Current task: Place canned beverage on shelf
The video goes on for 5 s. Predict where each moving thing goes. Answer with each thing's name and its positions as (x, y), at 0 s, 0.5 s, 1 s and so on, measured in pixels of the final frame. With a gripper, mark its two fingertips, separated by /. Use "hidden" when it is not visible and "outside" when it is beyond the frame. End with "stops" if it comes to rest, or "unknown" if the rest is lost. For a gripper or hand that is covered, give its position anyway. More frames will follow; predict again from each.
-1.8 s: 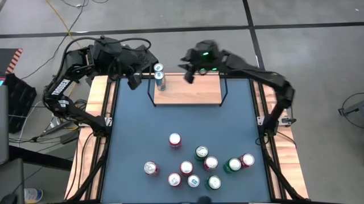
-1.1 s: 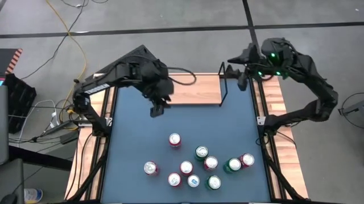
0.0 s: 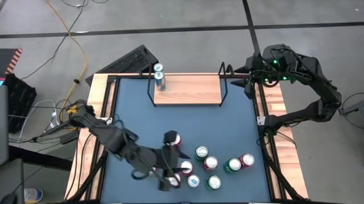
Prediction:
robot's left gripper: (193, 159)/(192, 167) (205, 181)/(203, 193) (198, 175)/(193, 188) (199, 174)/(193, 186) (199, 178)/(192, 189) (199, 176)/(193, 187) (198, 173)/(195, 185) (196, 174)/(194, 187) (198, 177)/(195, 189) (199, 174)/(196, 189) (201, 173)/(198, 187)
robot's right gripper: (231, 82)/(234, 73) (233, 95)/(234, 85) stops

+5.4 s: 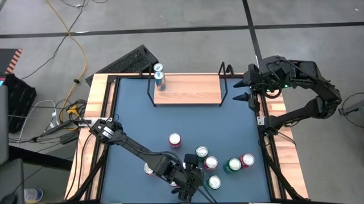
slim blue and silver can: hidden hidden hidden hidden hidden hidden hidden hidden hidden (171, 82) (177, 78)
robot's left gripper: (200, 173)/(198, 188) (200, 174)/(197, 189) (199, 176)/(196, 190) (197, 177)/(196, 188) (195, 177)/(194, 187) (199, 173)/(198, 184) (195, 162)/(195, 173) (188, 136)/(191, 147) (168, 98)/(173, 107) (170, 76)/(173, 85) (176, 68)/(177, 77)
robot's right gripper: (233, 98)/(233, 88) (233, 98)/(233, 88) (233, 98)/(233, 88) (233, 98)/(233, 88) (233, 98)/(234, 87) (233, 98)/(233, 87) (232, 98)/(232, 88) (230, 98)/(231, 88) (229, 95)/(230, 85) (230, 91)/(233, 81) (229, 83)/(233, 73)

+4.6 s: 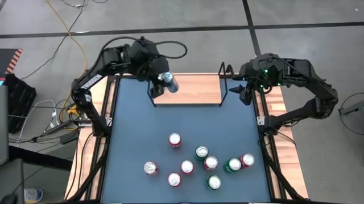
slim blue and silver can: (171, 82) (179, 77) (175, 83) (164, 86) (160, 89) (159, 90) stops
robot's left gripper: (170, 75)/(172, 84) (178, 70)/(180, 78) (173, 75)/(175, 82) (163, 80)/(165, 87) (159, 82)/(161, 89) (160, 84)/(161, 91) (160, 86)/(162, 92) (160, 86)/(161, 93) (160, 85)/(162, 93) (160, 85)/(161, 93) (158, 80)/(160, 89)
robot's right gripper: (229, 89)/(233, 80) (229, 81)/(233, 72) (230, 72)/(234, 62) (233, 63)/(239, 54) (234, 60)/(241, 52) stops

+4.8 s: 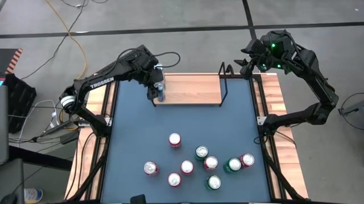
robot's left gripper: (159, 82)/(161, 91) (155, 78)/(157, 87) (160, 85)/(161, 90) (162, 101)/(162, 101) (161, 95)/(161, 95) (160, 92)/(160, 92) (160, 91)/(160, 91) (165, 93)/(165, 93) (178, 97)/(178, 98) (179, 106)/(178, 112) (178, 119)/(176, 130)
robot's right gripper: (235, 60)/(240, 51) (235, 60)/(240, 51) (235, 60)/(240, 51) (235, 62)/(241, 53) (235, 62)/(241, 53) (235, 62)/(241, 53) (235, 62)/(241, 53) (236, 63)/(241, 54) (235, 79)/(239, 70) (232, 87)/(234, 77) (231, 87)/(234, 76)

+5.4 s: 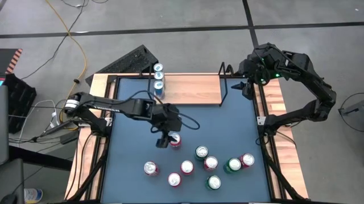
robot's left gripper: (181, 131)/(178, 141) (181, 136)/(177, 146) (178, 135)/(173, 144) (178, 136)/(174, 145) (182, 132)/(177, 141) (180, 135)/(175, 144) (180, 131)/(173, 143) (181, 136)/(175, 147) (175, 134)/(171, 146) (179, 133)/(176, 145) (179, 132)/(176, 142)
robot's right gripper: (231, 87)/(233, 76) (231, 86)/(233, 76) (224, 90)/(226, 80) stops

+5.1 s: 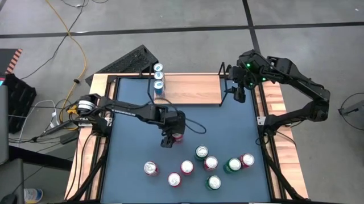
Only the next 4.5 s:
red soda can: (177, 135) (185, 114) (194, 93) (200, 77) (198, 84) (198, 90) (200, 93) (201, 90) stops
robot's left gripper: (180, 129)/(177, 140) (186, 101)/(186, 112) (190, 74)/(193, 84) (201, 71)/(202, 81) (198, 78)/(199, 87) (199, 84)/(199, 93) (201, 85)/(200, 96) (202, 78)/(201, 90) (199, 69)/(200, 82) (172, 46)/(178, 62)
robot's right gripper: (224, 91)/(226, 80) (228, 83)/(232, 73) (232, 76)/(237, 68) (232, 75)/(237, 68) (231, 73)/(237, 66) (231, 73)/(237, 66) (231, 73)/(237, 66) (231, 73)/(237, 66) (227, 69)/(233, 61) (203, 79)/(206, 70)

